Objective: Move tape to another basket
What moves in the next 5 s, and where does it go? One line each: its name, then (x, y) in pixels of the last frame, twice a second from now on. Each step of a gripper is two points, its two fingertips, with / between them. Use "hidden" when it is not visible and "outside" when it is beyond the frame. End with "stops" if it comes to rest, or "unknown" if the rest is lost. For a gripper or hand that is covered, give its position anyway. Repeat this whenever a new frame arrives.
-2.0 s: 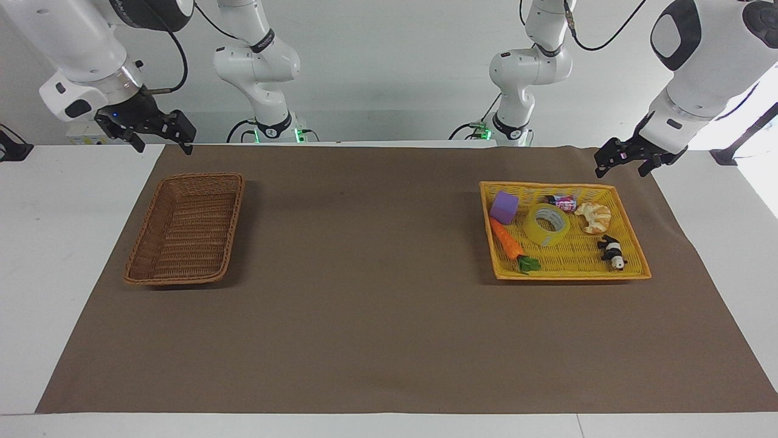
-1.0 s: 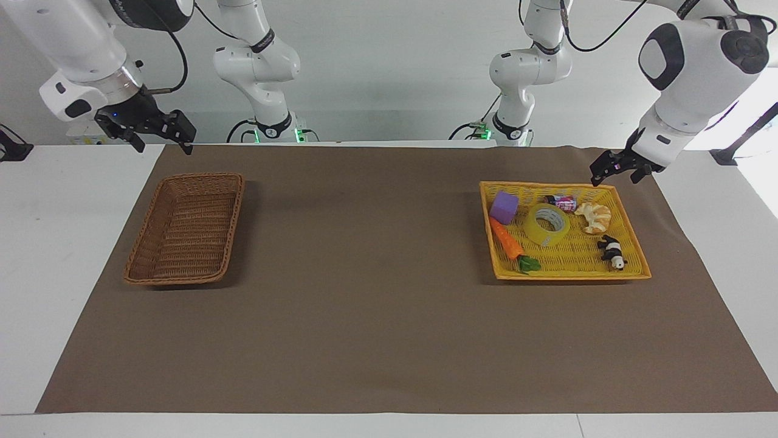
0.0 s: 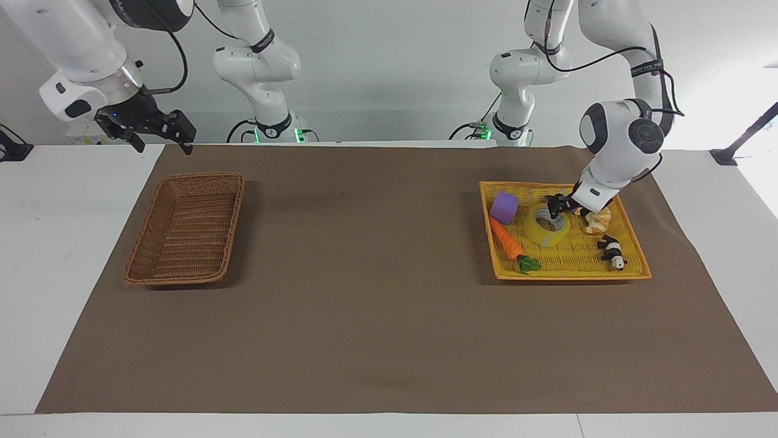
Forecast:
yellow tape roll: (547, 224) (547, 224) (547, 224) (544, 220) (518, 216) (475, 213) (418, 198) (403, 195) stops
robot's left gripper: (554, 217)/(581, 215) (549, 219)/(572, 217) (546, 220)/(568, 218) (548, 222)/(560, 222) (563, 219)/(570, 218) (500, 221)/(506, 220) (418, 202)/(425, 202) stops
robot's right gripper: (144, 149)/(188, 151) (144, 149)/(188, 151) (144, 149)/(188, 151) (144, 149)/(188, 151) (144, 149)/(188, 151) (144, 149)/(188, 151) (144, 149)/(188, 151) (164, 156)/(204, 147) (270, 183)/(295, 158) (355, 217)/(373, 191) (377, 210)/(395, 189)

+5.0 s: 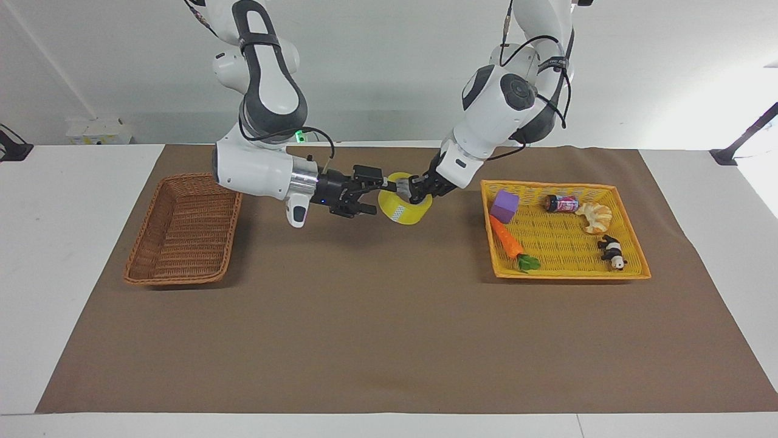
yellow tape roll: (405, 197) (405, 197) (405, 197) (405, 197) (405, 197) (395, 198) (341, 206) (247, 212) (201, 215) (196, 218) (193, 220)
robot's left gripper: (413, 205)/(421, 204) (414, 204)/(421, 203) (414, 204)/(421, 203) (414, 203)/(421, 203) (414, 203)/(421, 202) (417, 184)/(441, 181) (519, 181)/(552, 176) (596, 182)/(631, 181) (600, 182)/(634, 181) (606, 183)/(642, 182) (615, 173)/(655, 171)
robot's right gripper: (377, 210)/(395, 189) (377, 208)/(395, 189) (384, 204)/(402, 185) (385, 203)/(402, 186) (389, 202)/(400, 191) (389, 201)/(400, 190) (330, 209)/(340, 198) (222, 213)/(229, 206) (182, 213)/(188, 205) (185, 218)/(192, 210) (184, 218)/(192, 210)

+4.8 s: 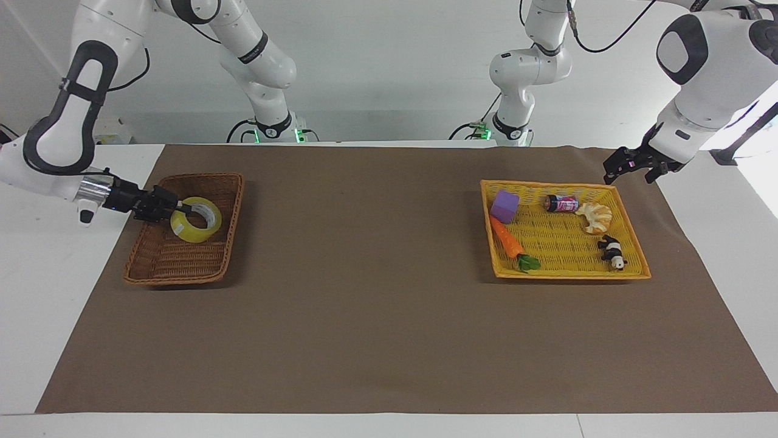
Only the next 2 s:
robot's left gripper: (611, 178)/(650, 176) (616, 171)/(656, 170) (603, 171)/(643, 171) (590, 170)/(631, 171) (594, 170)/(635, 170)
robot's right gripper: (184, 218)/(192, 210) (174, 222)/(189, 208) (151, 224)/(173, 208) (139, 218)/(176, 204) (151, 167)/(191, 163)

